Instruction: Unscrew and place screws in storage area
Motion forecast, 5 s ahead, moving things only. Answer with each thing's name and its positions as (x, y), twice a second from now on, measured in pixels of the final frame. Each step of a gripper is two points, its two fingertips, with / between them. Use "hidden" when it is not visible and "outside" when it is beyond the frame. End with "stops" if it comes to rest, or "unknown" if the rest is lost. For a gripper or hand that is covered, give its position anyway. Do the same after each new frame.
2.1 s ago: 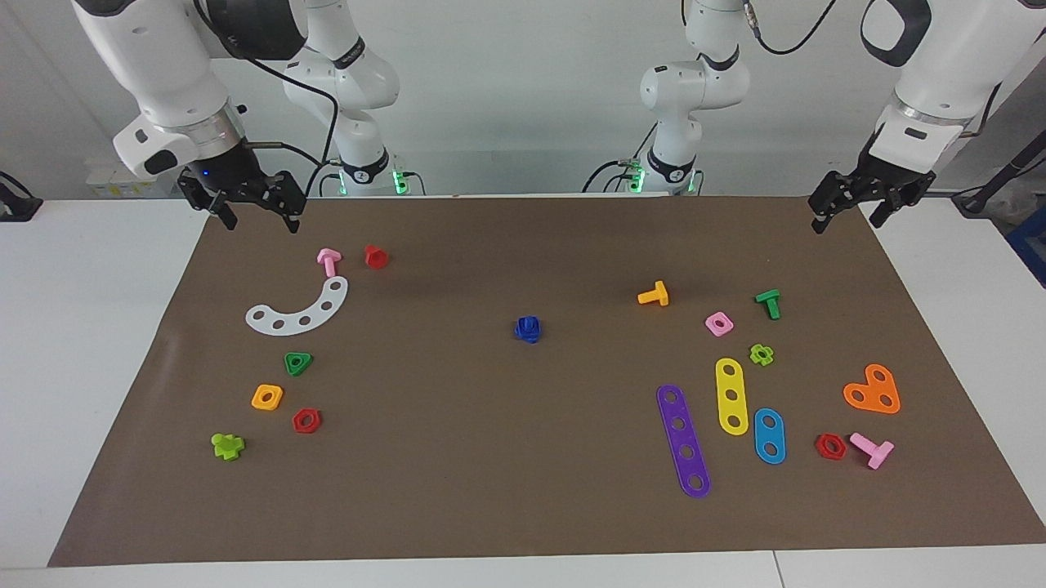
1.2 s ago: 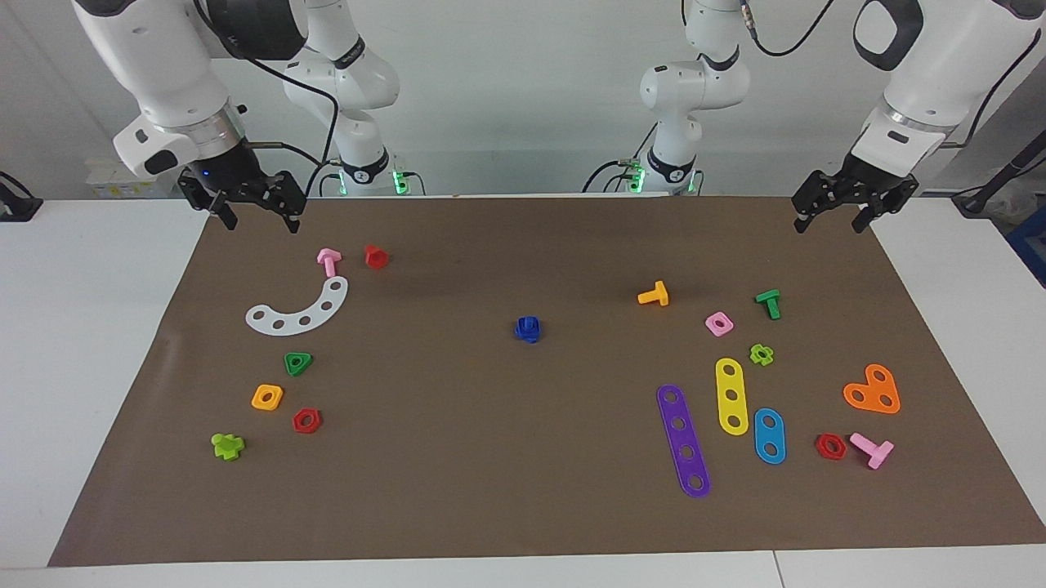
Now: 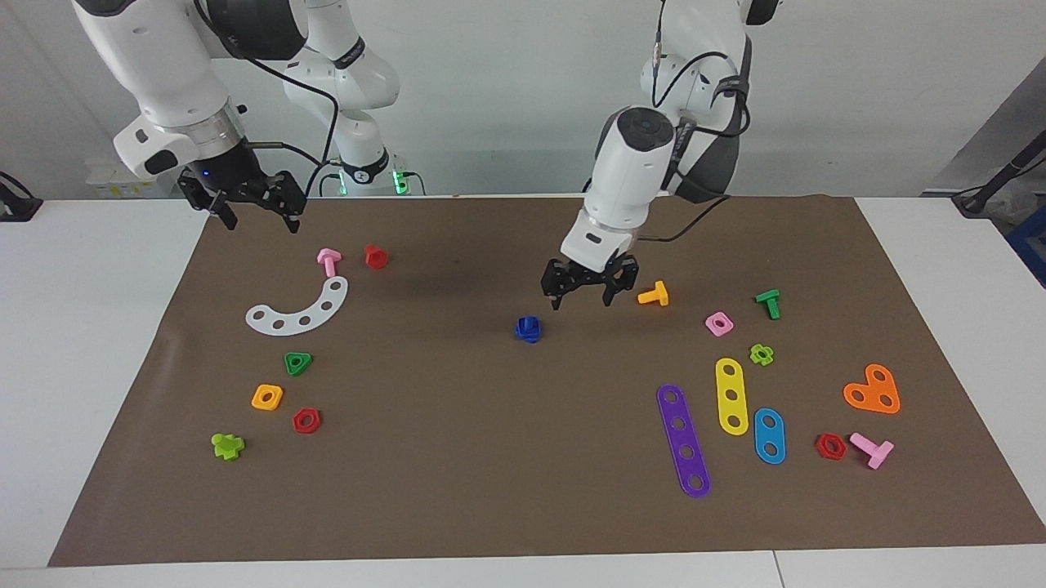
blue square nut: (528, 327) (528, 327) (528, 327) (530, 327) (543, 329) (590, 332) (663, 337) (678, 345) stops
robot's left gripper: (558, 306)/(605, 302) (517, 336)/(558, 333) (503, 326)/(541, 326) (513, 329)/(536, 329) (522, 331)/(545, 330) (589, 339)/(612, 334) (659, 335)/(680, 336) (667, 343)/(690, 343) (686, 337)/(730, 338) (765, 294)/(809, 294) (797, 253)/(840, 251)
robot's right gripper: (234, 224)/(292, 227) (234, 224)/(292, 227) (234, 224)/(292, 227) (234, 224)/(292, 227) (234, 224)/(292, 227) (235, 224)/(293, 227) (298, 242)/(355, 243) (409, 286)/(462, 286) (484, 317)/(529, 316) (501, 326)/(542, 324) (515, 337)/(552, 334)

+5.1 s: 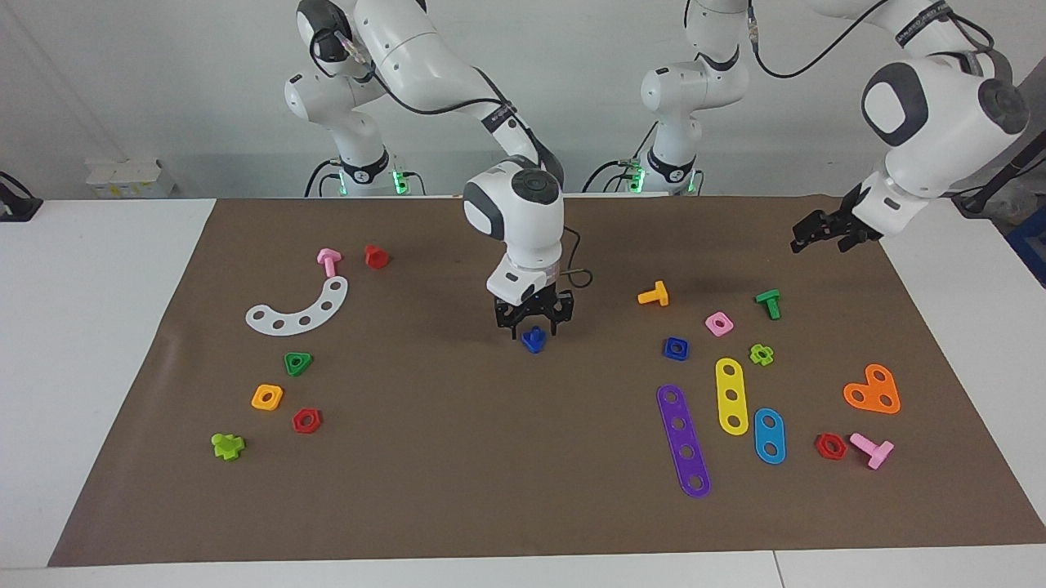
blue triangle-head screw: (534, 340) (535, 340) (535, 341) (485, 349) (399, 358) (353, 360) stops
robot's left gripper: (801, 245)/(846, 243) (840, 220)/(895, 217) (821, 229)/(878, 227) (822, 228)/(880, 226) (837, 209)/(897, 206) (826, 217)/(885, 215) (822, 216)/(880, 214) (833, 215)/(889, 212) (828, 215)/(885, 212) (816, 212)/(875, 211) (813, 210)/(871, 210)
robot's right gripper: (516, 337)/(552, 333) (521, 337)/(547, 334) (534, 333)/(543, 333) (485, 346)/(495, 346) (382, 350)/(392, 351) (343, 352)/(352, 354) (334, 353)/(356, 356) (303, 320)/(351, 328) (261, 242)/(315, 250) (227, 208)/(287, 216) (236, 218)/(295, 225)

